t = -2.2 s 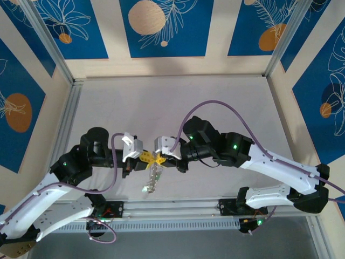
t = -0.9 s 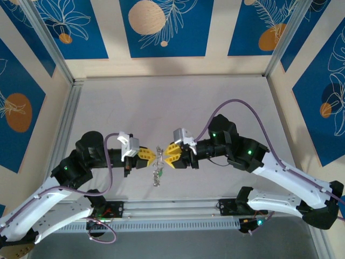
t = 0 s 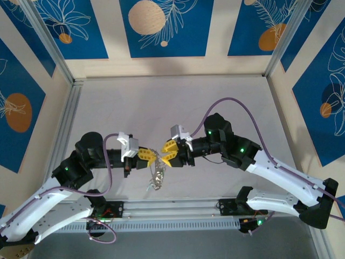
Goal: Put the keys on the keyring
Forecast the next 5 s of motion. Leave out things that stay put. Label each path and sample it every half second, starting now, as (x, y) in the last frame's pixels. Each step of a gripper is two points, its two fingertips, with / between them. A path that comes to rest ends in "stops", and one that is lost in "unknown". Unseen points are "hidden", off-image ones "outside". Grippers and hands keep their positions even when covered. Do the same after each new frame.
large metal keyring with small rings: (157, 169) (158, 164) (158, 167) (158, 169) (160, 167) (161, 168) (158, 167) (155, 166) (152, 163) stops
key with green tag: (152, 183) (159, 175) (159, 176) (160, 178) (164, 176) (165, 176) (162, 174) (159, 172) (155, 169) (154, 168) (158, 169)
robot's left gripper: (156, 157)/(156, 157) (156, 157)/(156, 157) (155, 155)/(155, 160) (156, 151)/(157, 158) (157, 153)/(158, 158) (158, 157)/(158, 157) (155, 156)/(155, 156) (151, 154)/(151, 154) stops
robot's right gripper: (162, 159)/(162, 152) (160, 161)/(159, 157) (161, 156)/(161, 156) (160, 157)/(160, 157) (160, 157)/(160, 157) (160, 158)/(160, 156) (176, 155)/(181, 141) (189, 155)/(199, 152) (183, 162)/(193, 159) (182, 161)/(191, 157) (183, 165)/(190, 161)

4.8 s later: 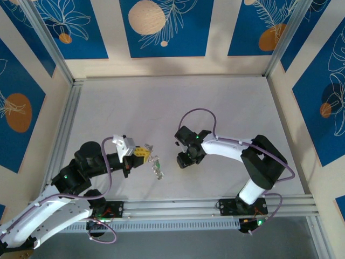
large metal keyring with small rings: (154, 162) (153, 163) (152, 163) (152, 164) (151, 164) (151, 166) (151, 167) (151, 168) stops
key with green tag: (159, 169) (156, 170) (156, 170) (156, 170) (156, 171) (156, 173) (156, 175) stops
key with green tag: hidden hidden hidden hidden (169, 164) (163, 165) (157, 167) (153, 167) (153, 165) (153, 164) (151, 162)
robot's left gripper: (150, 153)/(150, 153) (149, 153)/(149, 153) (149, 153)/(149, 153) (150, 153)/(150, 153) (151, 157)/(151, 157) (151, 160)/(151, 160) stops
robot's right gripper: (183, 164)/(190, 160) (185, 164)/(189, 161) (186, 162)/(186, 162) (173, 161)/(173, 161) (169, 160)/(169, 160) (159, 161)/(159, 161) (155, 163)/(155, 163) (153, 160)/(153, 160) (155, 157)/(155, 157) stops

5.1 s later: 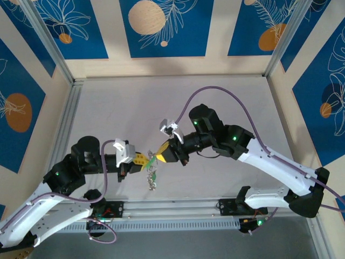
key with green tag: (151, 161) (167, 160) (154, 165) (154, 165) (154, 164) (153, 163) stops
robot's right gripper: (157, 156)/(157, 156) (167, 156)/(167, 156) (156, 163)/(156, 163) (154, 163)/(154, 163) (154, 160)/(155, 160) (154, 158)/(154, 158) stops

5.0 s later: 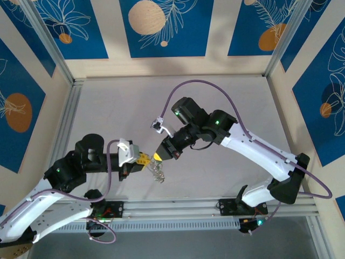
large metal keyring with small rings: (156, 170) (155, 172) (155, 174) (155, 172) (155, 173) (155, 174) (155, 174) (152, 175) (152, 176) (152, 176) (152, 179)
key with green tag: (156, 174) (154, 178) (154, 180) (156, 177) (155, 177) (155, 180) (155, 179) (155, 186) stops
key with green tag: (155, 161) (154, 162) (155, 162) (155, 163) (156, 163) (156, 164) (156, 165) (158, 164) (160, 169) (161, 174) (155, 172)
robot's left gripper: (150, 161)/(150, 161) (149, 163)/(149, 163) (150, 163)/(150, 163) (150, 165)/(150, 165) (150, 166)/(150, 166) (150, 166)/(150, 166) (150, 166)/(150, 166) (150, 166)/(150, 166) (148, 167)/(148, 167) (149, 171)/(149, 171) (149, 172)/(149, 172)
robot's right gripper: (155, 157)/(156, 157) (155, 159)/(155, 159) (155, 160)/(156, 160) (156, 161)/(156, 160) (155, 161)/(155, 161) (155, 162)/(156, 162) (157, 162)/(157, 162) (158, 160)/(158, 160) (166, 175)/(166, 175) (160, 168)/(160, 168) (157, 169)/(157, 169)

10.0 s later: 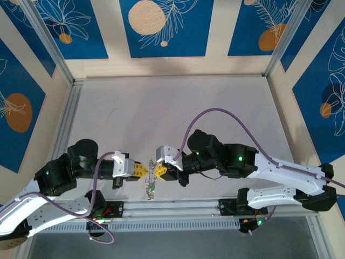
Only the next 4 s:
robot's left gripper: (148, 172)/(148, 172) (149, 172)/(149, 172) (149, 170)/(149, 170) (150, 169)/(150, 169) (150, 167)/(150, 167) (151, 166)/(151, 166) stops
robot's right gripper: (156, 174)/(156, 174) (156, 174)/(156, 174) (155, 171)/(155, 171) (156, 170)/(156, 170) (155, 173)/(155, 172) (154, 171)/(154, 171) (154, 168)/(154, 168) stops

